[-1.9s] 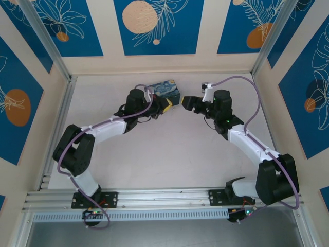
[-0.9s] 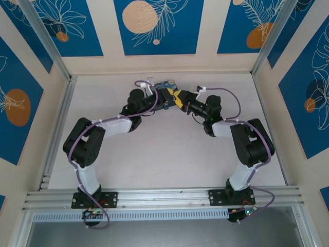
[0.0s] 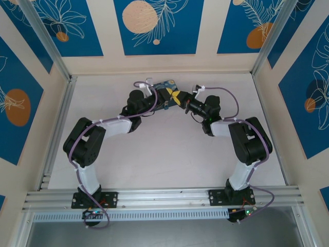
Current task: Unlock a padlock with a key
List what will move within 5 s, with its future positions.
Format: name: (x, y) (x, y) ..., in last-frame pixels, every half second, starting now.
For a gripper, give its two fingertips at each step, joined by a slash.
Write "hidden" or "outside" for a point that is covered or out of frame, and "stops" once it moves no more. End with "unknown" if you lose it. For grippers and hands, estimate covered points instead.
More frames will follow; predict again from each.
blue Starry Night tin box: (162, 95) (162, 95) (162, 95) (162, 95) (159, 104) (156, 112) (156, 113) (154, 112) stops
small blue padlock: (166, 105) (166, 105) (166, 105) (166, 105) (162, 115) (159, 124) hidden hidden hidden hidden hidden
small silver key: (172, 94) (174, 95) (173, 71) (164, 75) (159, 87) (156, 95) stops
robot's left gripper: (170, 89)/(170, 89) (163, 95)/(167, 88) (153, 106)/(163, 97) (153, 118)/(164, 109) (153, 120)/(163, 112) (148, 126)/(160, 121) (151, 131)/(162, 131) (155, 125)/(166, 127) (155, 124)/(165, 123) (154, 123)/(165, 121) (156, 123)/(165, 119)
robot's right gripper: (178, 89)/(178, 89) (181, 88)/(181, 88) (179, 66)/(179, 66) (168, 66)/(168, 66) (164, 79)/(164, 79) (161, 92)/(161, 92) stops

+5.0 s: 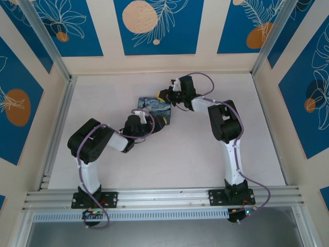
blue Starry Night tin box: (154, 111) (154, 111) (154, 111) (154, 110) (155, 110) (155, 109) (159, 112) (162, 111) (163, 109) (166, 108) (168, 109)
small silver key: (156, 97) (156, 97) (156, 97) (155, 97) (155, 97) (155, 97) (179, 104) (176, 122) (173, 128) (173, 126) (174, 124)
robot's left gripper: (156, 123)/(165, 119) (155, 124)/(162, 119) (155, 123)/(161, 118) (156, 123)/(160, 120) (156, 122)/(158, 121) (158, 121)/(158, 121) (162, 125)/(162, 125) (165, 121)/(165, 121) (166, 117)/(166, 116) (168, 114)/(168, 114) (172, 116)/(172, 115)
robot's right gripper: (160, 94)/(160, 94) (160, 94)/(160, 94) (159, 94)/(160, 94) (159, 94)/(159, 94) (159, 94)/(159, 94) (160, 94)/(160, 94) (184, 100)/(184, 100) (182, 120)/(182, 120) (179, 126)/(179, 126) (179, 122)/(179, 122) (183, 119)/(183, 119)

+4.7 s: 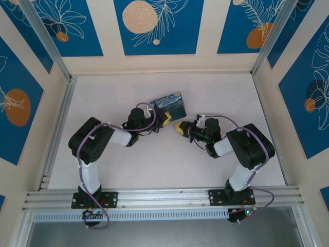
robot's right gripper: (180, 121)/(180, 121) (183, 118)/(183, 119) (183, 118)/(183, 118) (182, 116)/(182, 116) (184, 121)/(184, 121) (182, 116)/(182, 116) (183, 120)/(183, 120) (182, 117)/(182, 117) (181, 117)/(181, 117) (180, 113)/(180, 113) (178, 114)/(178, 114)

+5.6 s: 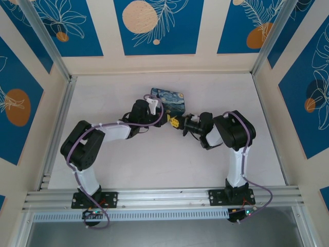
blue Starry Night tin box: (168, 102) (168, 110) (168, 113) stops
small blue padlock: (167, 117) (170, 125) (170, 128) (169, 129) hidden hidden hidden (175, 128) (174, 124) (184, 124) (194, 124)
small silver key: (169, 120) (172, 128) hidden (168, 135) hidden hidden (171, 133) (173, 132) (173, 126) (182, 126) (191, 126)
robot's left gripper: (168, 117)/(169, 117) (170, 123)/(171, 123) (167, 133)/(173, 132) (158, 125)/(169, 123) (148, 110)/(161, 105) (147, 116)/(160, 111) (145, 122)/(159, 117) (147, 122)/(158, 120) (149, 122)/(159, 120) (150, 121)/(160, 119) (141, 119)/(156, 115)
robot's right gripper: (174, 115)/(174, 115) (177, 114)/(175, 123) (181, 119)/(183, 129) (180, 122)/(186, 129) (170, 126)/(179, 129) (173, 126)/(175, 127) (176, 126)/(177, 127) (179, 124)/(180, 124) (178, 120)/(179, 121) (196, 114)/(197, 115) (210, 109)/(219, 121)

